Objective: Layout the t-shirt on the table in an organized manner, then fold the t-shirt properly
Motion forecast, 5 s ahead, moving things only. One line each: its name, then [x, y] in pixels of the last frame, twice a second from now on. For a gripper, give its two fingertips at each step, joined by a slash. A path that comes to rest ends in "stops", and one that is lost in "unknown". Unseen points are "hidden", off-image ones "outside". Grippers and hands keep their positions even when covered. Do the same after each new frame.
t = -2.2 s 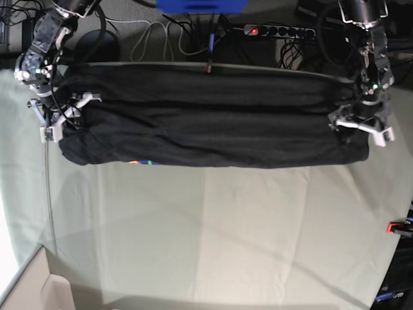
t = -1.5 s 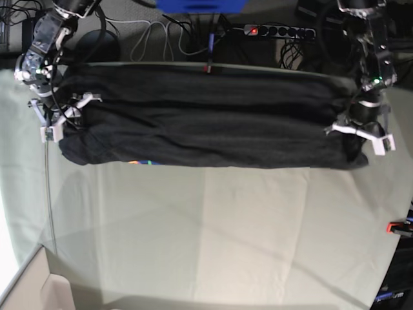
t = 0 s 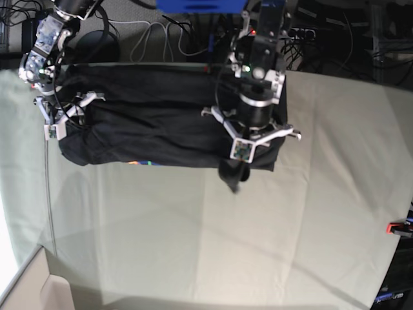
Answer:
robot's left gripper: [244, 157]/[240, 156] [208, 147]/[205, 145] [202, 148]/[195, 144] [196, 163]/[179, 155] [256, 150]/[241, 148] [188, 133]/[172, 123] [268, 166]/[253, 164] [198, 118]/[185, 110] [257, 143]/[239, 138] [302, 129]/[273, 134] [314, 133]/[284, 137]
robot's right gripper: [89, 119]/[80, 118] [89, 119]/[80, 118] [89, 119]/[80, 118] [89, 121]/[80, 121] [93, 123]/[84, 123] [90, 123]/[81, 123] [91, 123]/[82, 123] [90, 122]/[82, 122] [90, 122]/[82, 122] [84, 120]/[62, 119] [88, 115]/[66, 113]

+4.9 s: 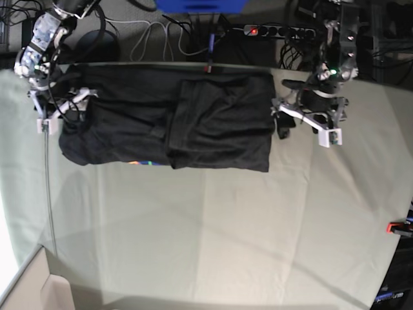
black t-shirt with colorful lines: [168, 117] [168, 117] [169, 117] [189, 118] [210, 120] [214, 120] [218, 120] [220, 120] stops
robot's left gripper: [312, 131]/[282, 135] [342, 146]/[312, 152] [366, 143]/[338, 153] [377, 139]/[350, 149] [408, 129]/[385, 144] outside/[391, 134] [412, 118]/[389, 134] [412, 118]/[388, 134] [405, 126]/[381, 141] [405, 125]/[382, 140] [389, 124]/[364, 136]
robot's right gripper: [88, 115]/[66, 113] [89, 116]/[71, 114] [85, 116]/[80, 116] [104, 131]/[99, 132] [200, 136]/[194, 140] [235, 132]/[230, 136] [241, 134]/[236, 138] [262, 123]/[243, 141] [207, 129]/[206, 130] [260, 76]/[259, 77] [234, 133]/[233, 134]

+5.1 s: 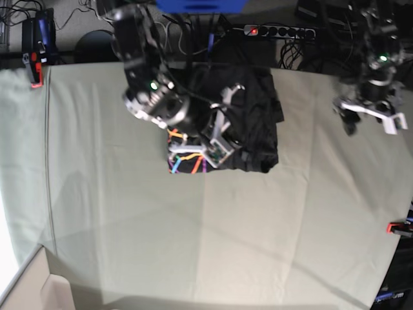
robot's left gripper: [377, 121]/[350, 131] [389, 106]/[364, 118] [364, 115]/[336, 124] [280, 117]/[246, 115] [279, 104]/[248, 102] [329, 110]/[299, 113] [290, 111]/[258, 110] [292, 119]/[260, 119] [284, 118]/[256, 122] [262, 118]/[243, 119] [252, 142]/[247, 142]
robot's right gripper: [236, 141]/[236, 142] [242, 153]/[241, 154] [235, 181]/[234, 181] [163, 145]/[162, 146] [153, 136]/[152, 136] [153, 133]/[152, 134] [153, 125]/[153, 126] [153, 119]/[152, 120] [153, 119]/[152, 119] [153, 118]/[152, 119] [126, 123]/[125, 124]

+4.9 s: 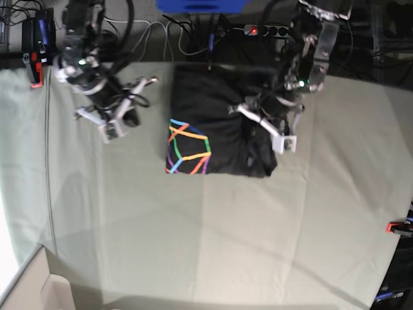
black t-shirt with colorful lines: [221, 121] [200, 135] [178, 149] [179, 160] [180, 165] stops
robot's left gripper: [253, 131]/[248, 131] [216, 174]/[211, 170] [179, 171]/[178, 165] [181, 197]/[180, 191] [188, 208]/[183, 184] [183, 259]/[171, 228] [283, 207]/[256, 188] [249, 203]/[222, 186] [242, 217]/[218, 201] [272, 239]/[244, 230] [382, 204]/[353, 205]
robot's right gripper: [137, 122]/[136, 122] [95, 121]/[94, 122] [96, 119]/[95, 119] [99, 121]/[98, 121] [99, 121]/[98, 121] [99, 120]/[98, 121] [144, 151]/[143, 151] [157, 154]/[156, 154] [155, 134]/[154, 134] [155, 134]/[154, 134] [106, 156]/[106, 156]

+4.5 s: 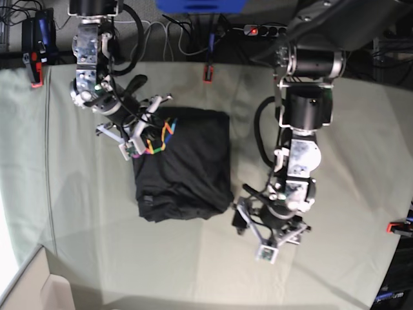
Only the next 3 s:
robot's left gripper: [272, 239]/[244, 230] [382, 204]/[353, 205] [393, 121]/[393, 121] [334, 52]/[334, 52] [284, 20]/[284, 20] [274, 23]/[274, 23] unknown
robot's right gripper: [155, 134]/[154, 134] [106, 156]/[106, 156] [83, 95]/[82, 95] [94, 39]/[93, 39] [158, 1]/[158, 1] [134, 3]/[133, 3] unknown

